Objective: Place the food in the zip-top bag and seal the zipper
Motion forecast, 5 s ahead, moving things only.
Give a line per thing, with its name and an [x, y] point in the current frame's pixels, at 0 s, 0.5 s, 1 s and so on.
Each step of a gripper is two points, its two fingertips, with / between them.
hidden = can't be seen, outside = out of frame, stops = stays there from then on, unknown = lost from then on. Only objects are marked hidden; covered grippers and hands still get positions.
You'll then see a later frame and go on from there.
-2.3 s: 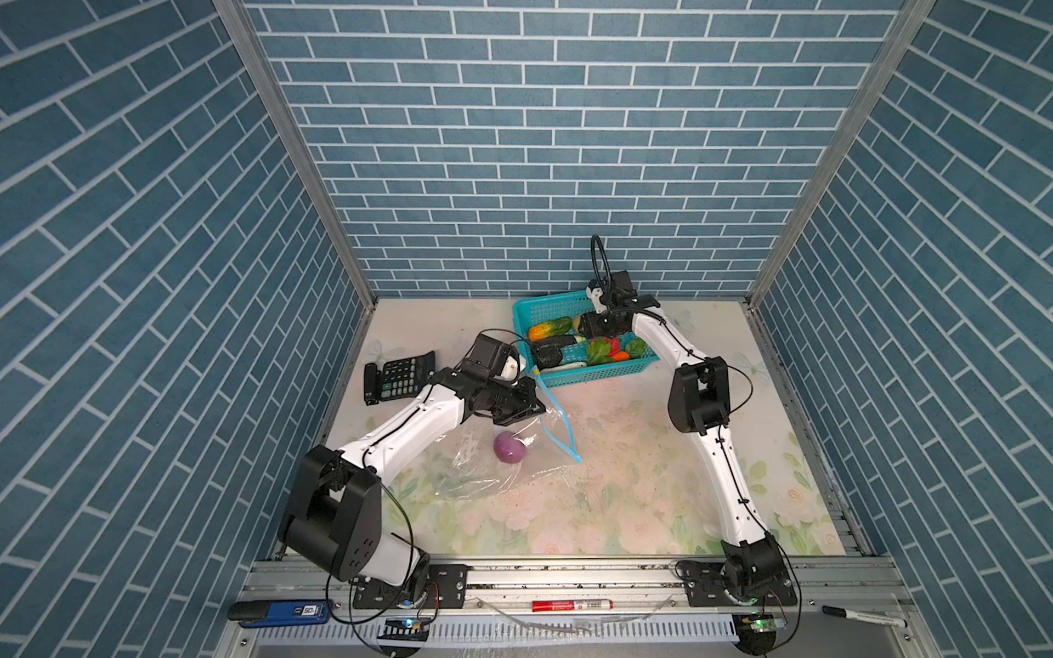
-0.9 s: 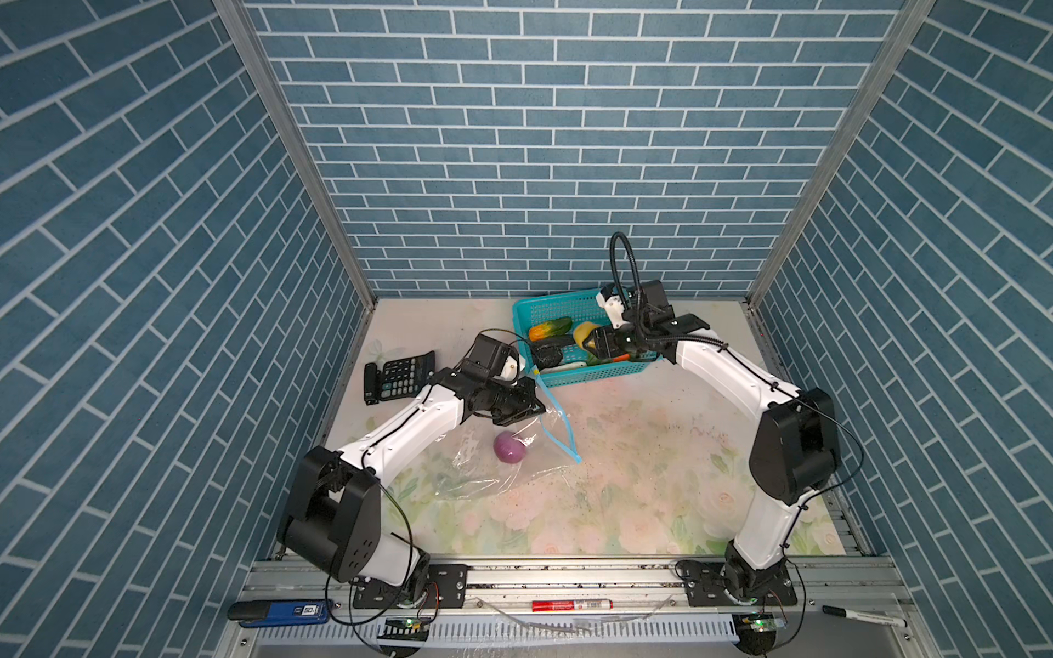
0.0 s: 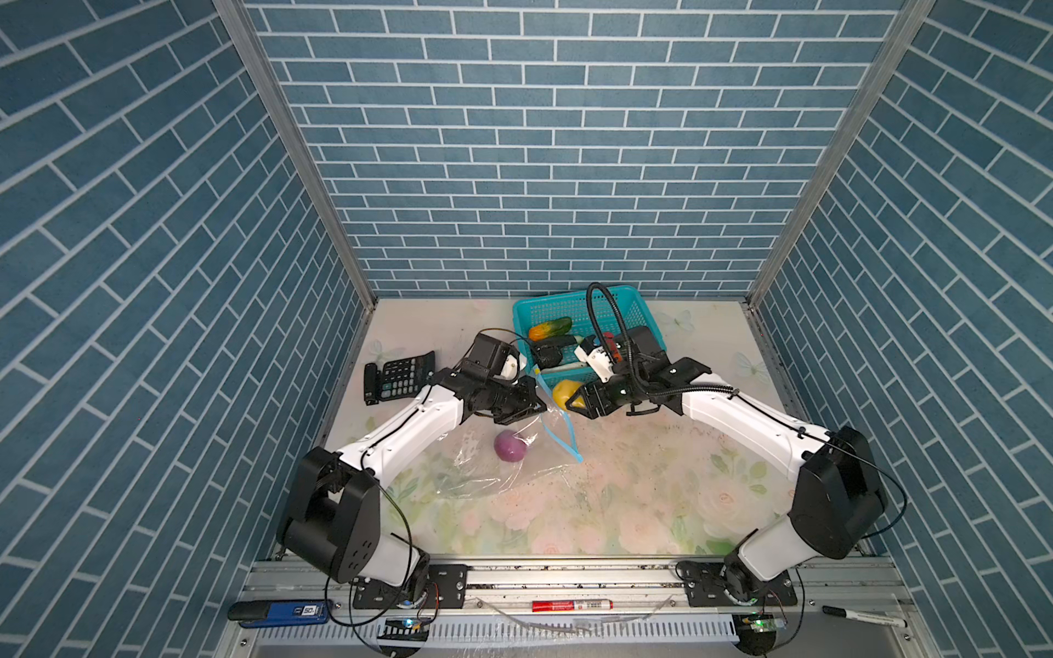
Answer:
yellow potato: [568, 393] [559, 410] [561, 416] [552, 424] [542, 431] [536, 436] [534, 437] [533, 435] stops
right gripper: [574, 388]/[568, 408] [566, 403]/[558, 421] [564, 408]/[555, 426] [564, 409]/[556, 429] [563, 410]/[557, 431] [564, 408]/[561, 429] [572, 380]/[571, 400] [575, 349]/[577, 368] [573, 345]/[581, 362] stops

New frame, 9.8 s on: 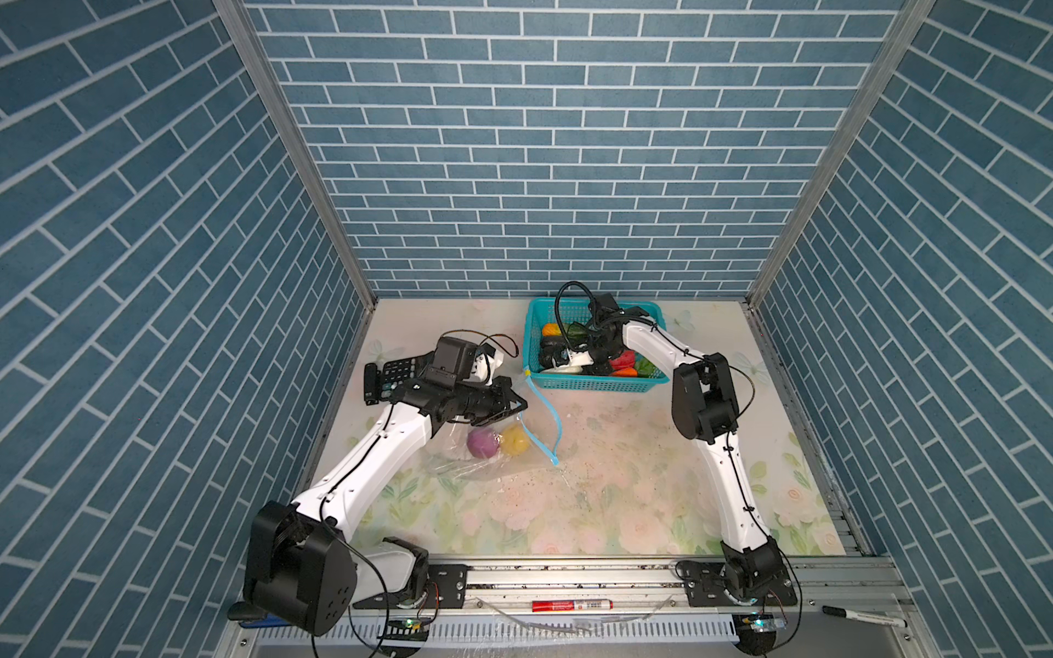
clear zip-top bag: [495, 433] [495, 433] [494, 433] [494, 431] [495, 426] [498, 422] [499, 421] [501, 420] [503, 419] stops
white radish with green leaves: [574, 365] [574, 365] [575, 360] [582, 354] [592, 360] [583, 383] [570, 395] [563, 399] stops
left gripper: [526, 403]/[525, 408] [526, 403]/[525, 408] [526, 402]/[525, 407] [526, 399]/[525, 404] [527, 392]/[525, 396] [529, 386]/[527, 391] [530, 384]/[529, 389] [532, 383]/[530, 388] [533, 382]/[531, 387] [535, 380]/[533, 385] [538, 374]/[537, 379]
right gripper: [582, 359]/[587, 372] [582, 359]/[587, 372] [583, 352]/[588, 366] [591, 346]/[596, 359] [600, 353]/[605, 367] [591, 375]/[596, 390] [575, 387]/[580, 402] [566, 393]/[571, 407] [556, 398]/[561, 413] [562, 396]/[569, 413] [580, 379]/[589, 397]

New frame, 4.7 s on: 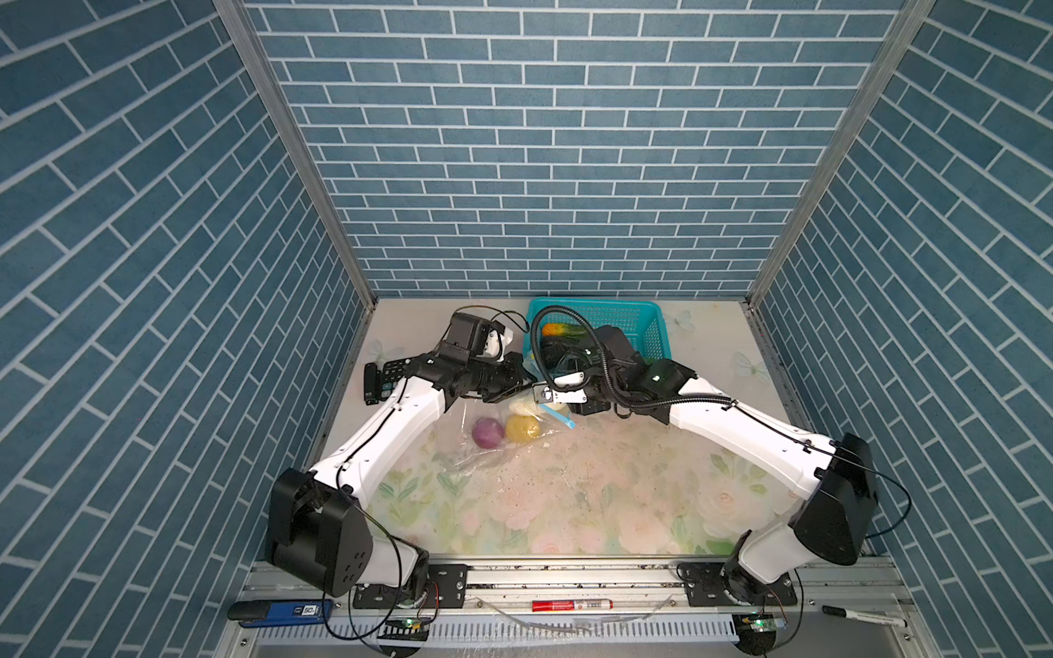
clear zip-top bag: [505, 418] [512, 411] [516, 404] [520, 395] [519, 395] [517, 396] [516, 396] [515, 395] [523, 387] [530, 374] [525, 378]
purple onion: [489, 433] [495, 429] [493, 429] [495, 430] [493, 431] [492, 432] [491, 432] [490, 434] [510, 430] [543, 425] [529, 426]
yellow potato: [523, 428] [528, 423] [525, 421] [523, 420] [521, 421] [521, 422] [520, 423] [519, 423] [529, 417] [549, 414] [540, 426]
white radish with green leaves: [551, 401] [558, 395] [541, 393] [517, 395] [510, 401] [509, 401] [509, 401] [508, 401] [518, 398] [534, 393] [524, 399]
left gripper: [536, 378]/[535, 383] [540, 372]/[538, 377] [537, 362]/[535, 367] [535, 350]/[533, 355] [533, 351]/[532, 356] [530, 354]/[528, 359] [526, 356]/[525, 361] [525, 357]/[523, 362] [521, 354]/[519, 359] [512, 349]/[511, 354] [502, 351]/[500, 356]
right gripper: [566, 395]/[574, 413] [589, 368]/[599, 387] [596, 365]/[605, 385] [601, 362]/[609, 379] [581, 363]/[587, 376] [573, 363]/[577, 373] [564, 362]/[568, 370] [561, 366]/[564, 371] [554, 360]/[557, 365] [545, 350]/[548, 355] [544, 353]/[547, 359]

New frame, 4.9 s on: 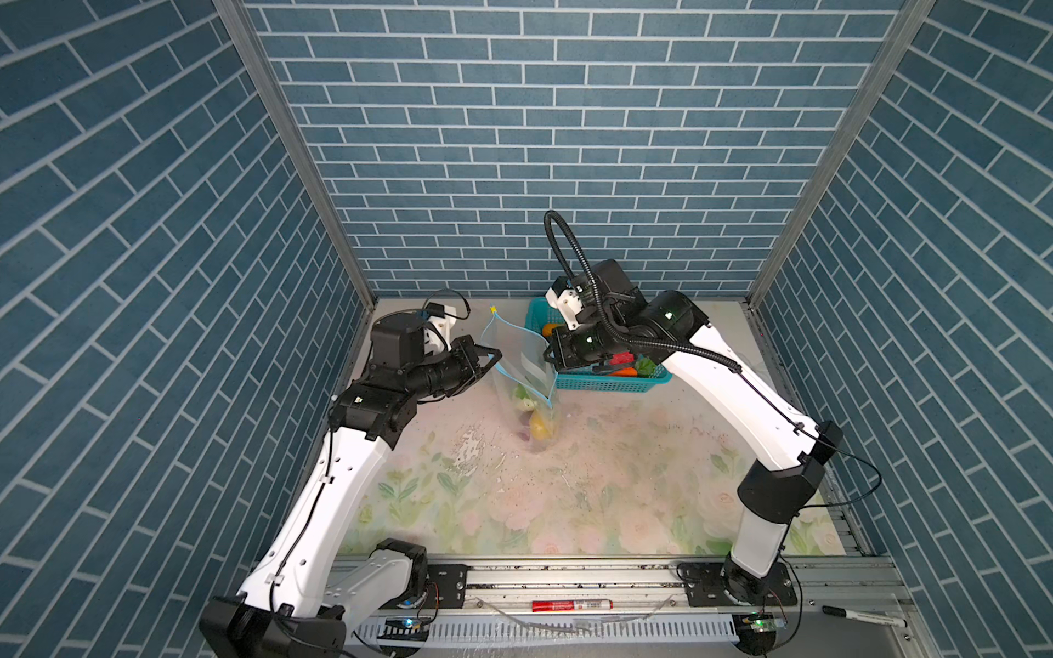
red bell pepper: [620, 357] [620, 357] [620, 357] [620, 357] [620, 357] [620, 359] [613, 353] [611, 351] [619, 354] [621, 342] [622, 331]
right gripper: [545, 354]/[548, 359] [539, 350]/[545, 361] [566, 324]/[574, 342] [590, 319]/[597, 337] [611, 324]/[615, 342] [609, 345]/[627, 359] [602, 345]/[621, 354] [598, 340]/[620, 350] [607, 347]/[629, 352] [610, 336]/[630, 342] [612, 324]/[632, 332]

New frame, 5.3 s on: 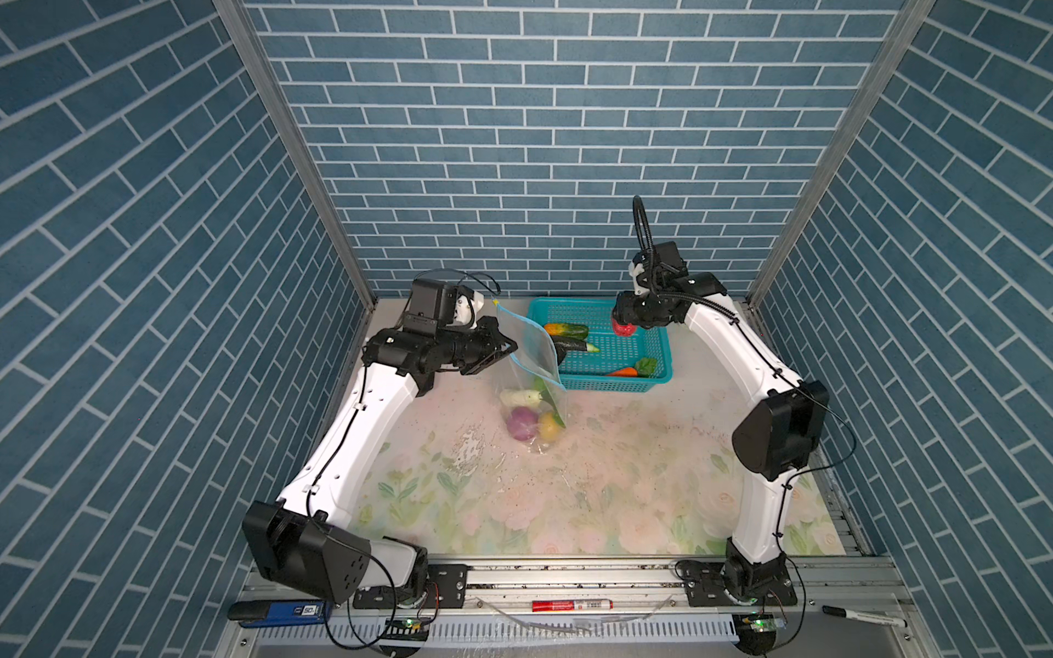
red bell pepper: [624, 324] [587, 328] [545, 337] [540, 353] [546, 359] [549, 361] [541, 370] [526, 385] [511, 399] [505, 404] [503, 403]
right gripper: [614, 317]/[633, 326] [579, 322]/[594, 336] [540, 334]/[550, 354] [533, 353]/[547, 368] [539, 359]/[553, 374] [541, 361]/[555, 377] [547, 357]/[562, 374] [555, 350]/[571, 368] [564, 342]/[580, 361] [594, 326]/[607, 346] [625, 319]/[632, 334]

